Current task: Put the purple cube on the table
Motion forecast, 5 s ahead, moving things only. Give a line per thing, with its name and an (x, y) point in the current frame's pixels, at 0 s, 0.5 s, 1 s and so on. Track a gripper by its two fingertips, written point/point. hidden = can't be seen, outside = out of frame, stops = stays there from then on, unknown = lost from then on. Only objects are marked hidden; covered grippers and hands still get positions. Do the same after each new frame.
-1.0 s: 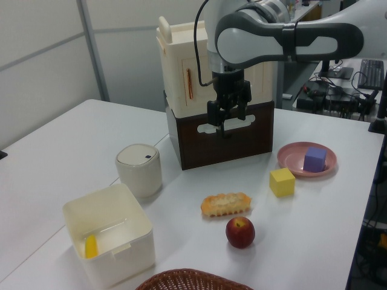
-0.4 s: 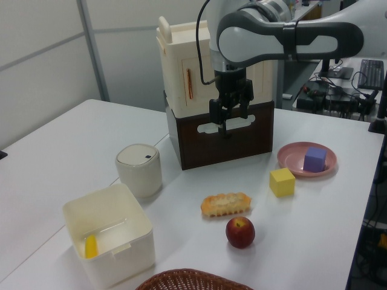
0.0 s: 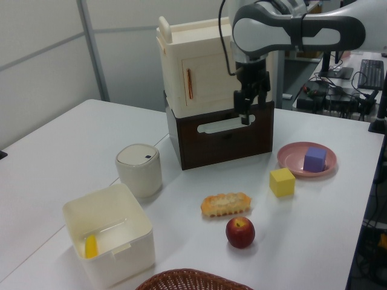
purple cube: (314, 159) (314, 159) (314, 159) (314, 159) (314, 159) (315, 159) (304, 158) (280, 157) (252, 181) (247, 180) (247, 179)
gripper: (261, 109)/(245, 124) (291, 117)/(283, 130) (310, 135)/(302, 146) (320, 136)/(311, 147) (322, 146)/(314, 158) (322, 153)/(315, 164) (317, 149)/(313, 156) (288, 150)/(283, 158) (271, 157)/(260, 171) (257, 149)/(242, 164) (241, 139)/(225, 154)

